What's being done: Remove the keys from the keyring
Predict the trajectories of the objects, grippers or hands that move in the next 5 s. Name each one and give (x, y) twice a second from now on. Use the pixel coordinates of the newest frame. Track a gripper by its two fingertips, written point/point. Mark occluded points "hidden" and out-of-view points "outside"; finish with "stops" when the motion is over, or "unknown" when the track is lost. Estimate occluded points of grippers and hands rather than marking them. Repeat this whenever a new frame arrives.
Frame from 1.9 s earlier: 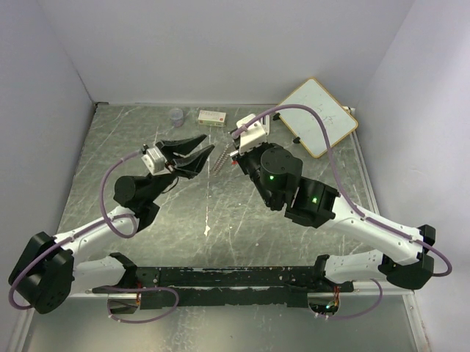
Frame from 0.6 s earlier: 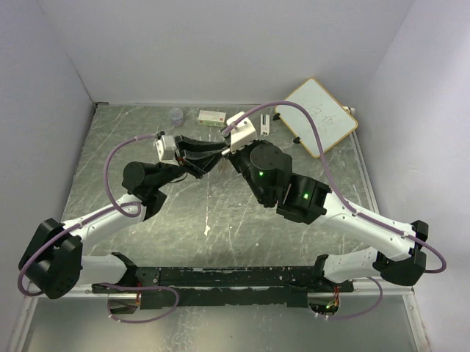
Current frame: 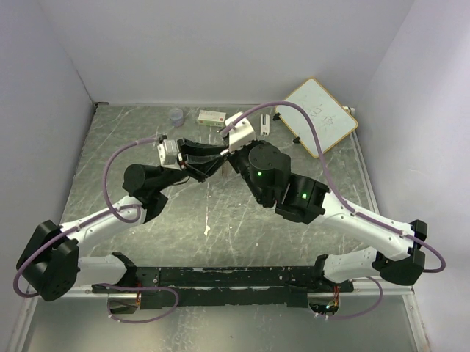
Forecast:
robot's left gripper: (230, 148)/(232, 154) (228, 143)/(230, 148) (224, 144)/(230, 153) (214, 141)/(222, 149) (220, 143)/(227, 151) (225, 140)/(233, 148) (221, 136)/(228, 142) (226, 140)/(226, 140) (226, 140)/(226, 140) (222, 137)/(222, 137) (219, 139)/(219, 139)

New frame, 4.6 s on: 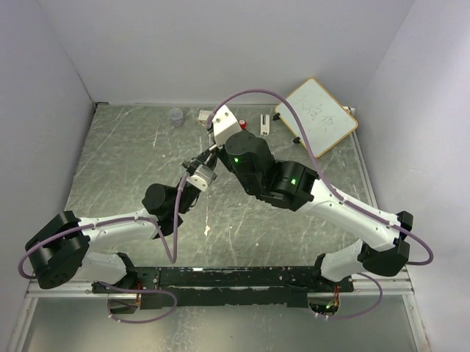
metal keyring holder with red handle: hidden hidden hidden hidden hidden (222, 162) (225, 162) (229, 162) (231, 168) (228, 171) (221, 169)
robot's left gripper: (221, 137)/(221, 137) (219, 140)/(219, 140) (218, 143)/(218, 143) (218, 143)/(218, 143) (205, 154)/(205, 154) (190, 127)/(198, 132) (193, 110)/(202, 117) (205, 115)/(212, 123) (216, 131)/(219, 141) (216, 140)/(219, 149) (217, 139)/(219, 147)
robot's right gripper: (227, 140)/(228, 139) (227, 142)/(228, 141) (226, 143)/(228, 142) (228, 140)/(230, 139) (232, 123)/(233, 122) (230, 129)/(231, 128) (234, 138)/(235, 137) (230, 142)/(231, 140) (225, 145)/(226, 144) stops

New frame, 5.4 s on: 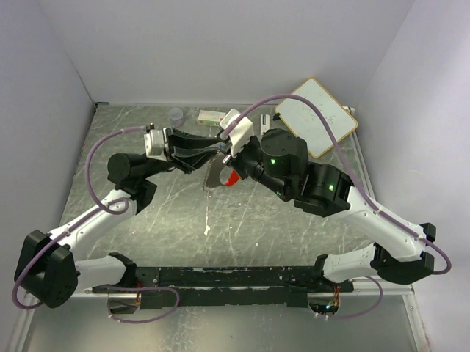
metal keyring holder with red handle: (220, 173) (224, 175) (224, 177) (214, 175) (208, 175) (216, 174) (214, 166) (208, 172) (204, 172) (208, 170) (197, 168)
robot's left gripper: (219, 140)/(221, 148) (219, 144)/(221, 151) (219, 146)/(220, 154) (220, 150)/(220, 151) (218, 149)/(218, 149) (217, 149)/(217, 149) (216, 151)/(216, 151) (211, 154)/(211, 154) (207, 153)/(207, 153) (208, 150)/(208, 150) (207, 147)/(207, 147)
robot's right gripper: (222, 147)/(223, 146) (222, 147)/(223, 146) (220, 148)/(221, 147) (220, 148)/(221, 146) (219, 147)/(220, 145) (223, 148)/(224, 146) (224, 148)/(225, 147) (222, 151)/(223, 149) (216, 152)/(218, 151) (211, 156)/(212, 154) (205, 160)/(206, 159)

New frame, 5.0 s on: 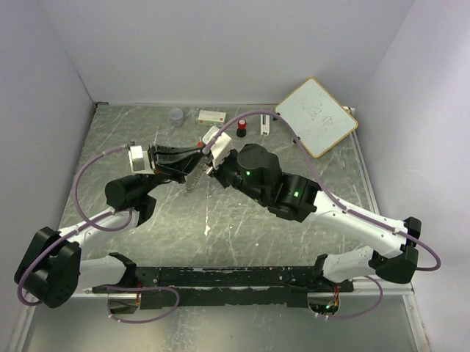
metal keyring holder with red handle: (196, 168) (223, 180) (220, 175) (219, 173) (226, 177) (227, 175) (225, 175) (222, 175) stops
robot's left gripper: (207, 148)/(207, 148) (185, 140)/(186, 143) (195, 135)/(197, 138) (214, 140)/(215, 144) (217, 147)/(218, 152) (222, 151)/(222, 154) (220, 150)/(220, 153) (222, 153)/(223, 157) (220, 151)/(221, 157) stops
robot's right gripper: (205, 160)/(206, 159) (218, 158)/(219, 157) (224, 154)/(225, 153) stops

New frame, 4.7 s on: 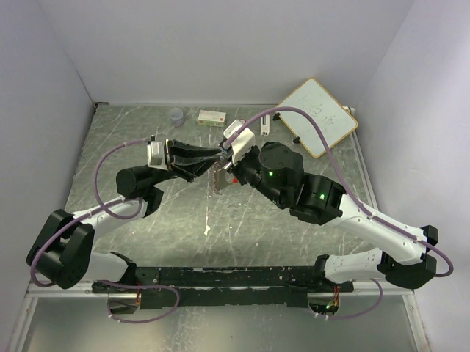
metal keyring holder with red handle: (223, 177) (221, 177) (218, 178) (219, 178) (217, 178) (218, 177) (213, 171) (209, 167) (209, 167) stops
robot's left gripper: (220, 151)/(221, 156) (219, 150)/(220, 156) (220, 151)/(220, 156) (221, 152)/(221, 157) (221, 153)/(221, 158) (221, 153)/(221, 153) (219, 149)/(219, 149) (209, 140)/(209, 140) stops

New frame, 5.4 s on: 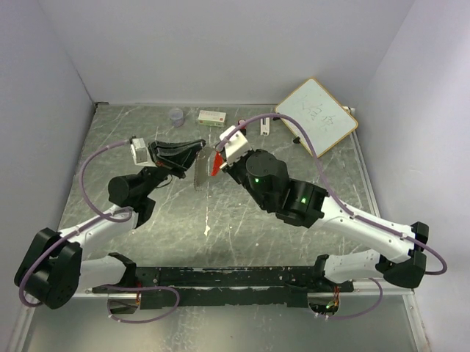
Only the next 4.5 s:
metal keyring holder with red handle: (206, 167) (215, 157) (217, 166) (219, 172) (218, 174) stops
robot's left gripper: (203, 141)/(203, 141) (209, 146)/(209, 146) (212, 156)/(212, 156) (206, 154)/(206, 154) (199, 162)/(199, 162) (195, 166)/(196, 166) (181, 161)/(195, 162) (170, 155)/(191, 156) (165, 152)/(186, 153) (159, 152)/(181, 153)
robot's right gripper: (231, 150)/(232, 149) (261, 132)/(262, 132) (259, 150)/(260, 150) (256, 163)/(257, 163) (258, 167)/(259, 167) (258, 164)/(259, 164) (259, 165)/(260, 165) (258, 170)/(260, 170) (251, 171)/(268, 168) (259, 162)/(284, 160)

